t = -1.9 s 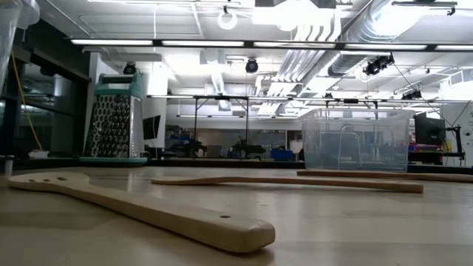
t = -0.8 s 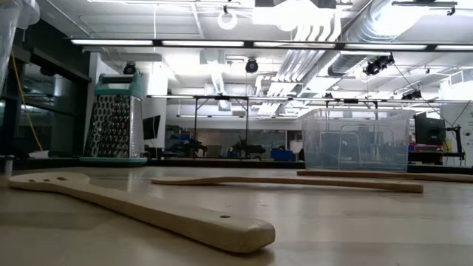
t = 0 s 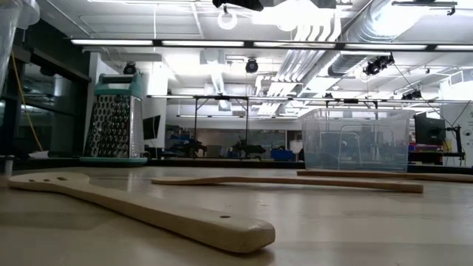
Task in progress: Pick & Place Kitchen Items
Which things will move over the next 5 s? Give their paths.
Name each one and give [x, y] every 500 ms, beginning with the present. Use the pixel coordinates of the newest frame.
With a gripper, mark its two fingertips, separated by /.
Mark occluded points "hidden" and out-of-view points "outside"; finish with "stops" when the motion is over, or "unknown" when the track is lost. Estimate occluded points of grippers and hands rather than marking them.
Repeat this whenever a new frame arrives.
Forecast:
robot's left gripper: [262, 10]/outside [260, 13]/[268, 1] [251, 21]/[258, 11] [249, 23]/[256, 13] [249, 23]/[256, 13] [250, 22]/[256, 13] [249, 23]/[255, 14] [247, 25]/[253, 15] [243, 27]/[248, 18] [243, 27]/[249, 17] [246, 44]/[252, 35]
robot's right gripper: outside outside outside outside outside outside outside outside outside outside [418, 1]/[422, 23]

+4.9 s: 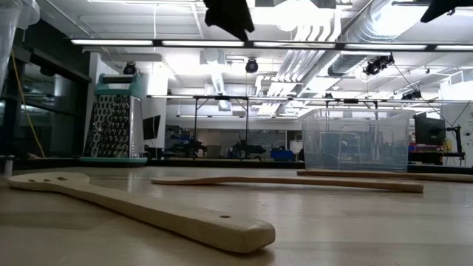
flat wooden spatula: [390, 175] [390, 175] [390, 175] [390, 175] [390, 175] [390, 175] [390, 175] [390, 175] [390, 175] [389, 175] [381, 156]
robot's left gripper: [246, 41]/[252, 32] [247, 54]/[255, 45] [250, 52]/[258, 43] [249, 52]/[258, 42] [249, 52]/[260, 41] [249, 52]/[260, 41] [248, 52]/[260, 41] [248, 53]/[258, 42] [233, 37]/[243, 26] [216, 52]/[226, 42] [217, 54]/[227, 44]
robot's right gripper: outside/[425, 21] [408, 18]/[414, 34] [399, 26]/[404, 44] [382, 72]/[390, 85] [382, 113]/[383, 118] [382, 148]/[377, 148] [383, 170]/[379, 167] [391, 181]/[386, 178] [391, 181]/[388, 180] [391, 182]/[389, 181] [374, 159]/[372, 159]

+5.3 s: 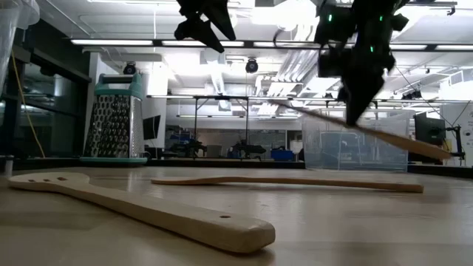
flat wooden spatula: [370, 132] [340, 68] [313, 34] [288, 24] [285, 25] [286, 27] [280, 31] [229, 29] hidden hidden hidden
robot's left gripper: [223, 50]/[234, 40] [247, 29]/[257, 15] outside outside outside outside outside outside outside outside outside
robot's right gripper: [352, 128]/[351, 130] [325, 58]/[325, 61] [300, 7]/[299, 12] outside outside outside outside/[289, 9] outside/[316, 21] [327, 7]/[323, 28] [330, 10]/[325, 31] [329, 10]/[325, 31]

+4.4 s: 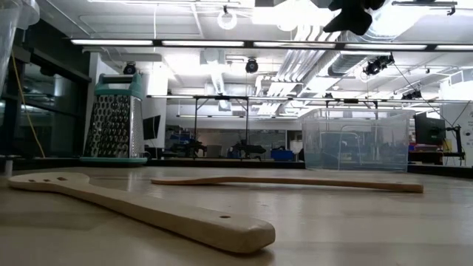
clear plastic bin: [9, 46] [9, 46] [9, 46] [9, 46] [14, 65] [15, 70] stops
robot's right gripper: [330, 10]/[325, 31] [329, 10]/[325, 31] [331, 12]/[326, 32] [331, 19]/[328, 37] [335, 31]/[336, 48] [339, 33]/[340, 51] [313, 20]/[311, 45] [302, 55]/[298, 79] [316, 99]/[308, 115] [359, 149]/[348, 157] [372, 183]/[363, 184]

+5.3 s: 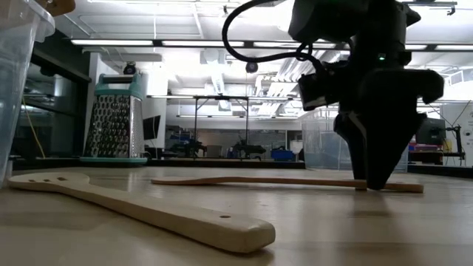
curved wooden spoon: [287, 182] [287, 182] [287, 182] [286, 181] [285, 174] [284, 130] [296, 64] [305, 18] hidden hidden hidden
robot's right gripper: [372, 186]/[362, 183] [373, 192]/[361, 187] [371, 192]/[363, 188] [368, 191]/[364, 189] [363, 179]/[359, 178] [353, 132]/[350, 134] [341, 75]/[341, 79] [319, 19]/[320, 25] outside outside outside

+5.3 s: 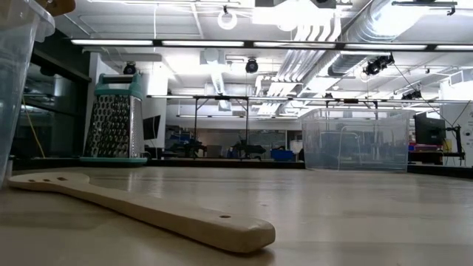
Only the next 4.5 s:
robot's right gripper: outside outside outside outside outside/[319, 6] outside/[318, 8] outside/[316, 14] [310, 1]/[310, 22] [304, 11]/[304, 31] [306, 17]/[306, 36]

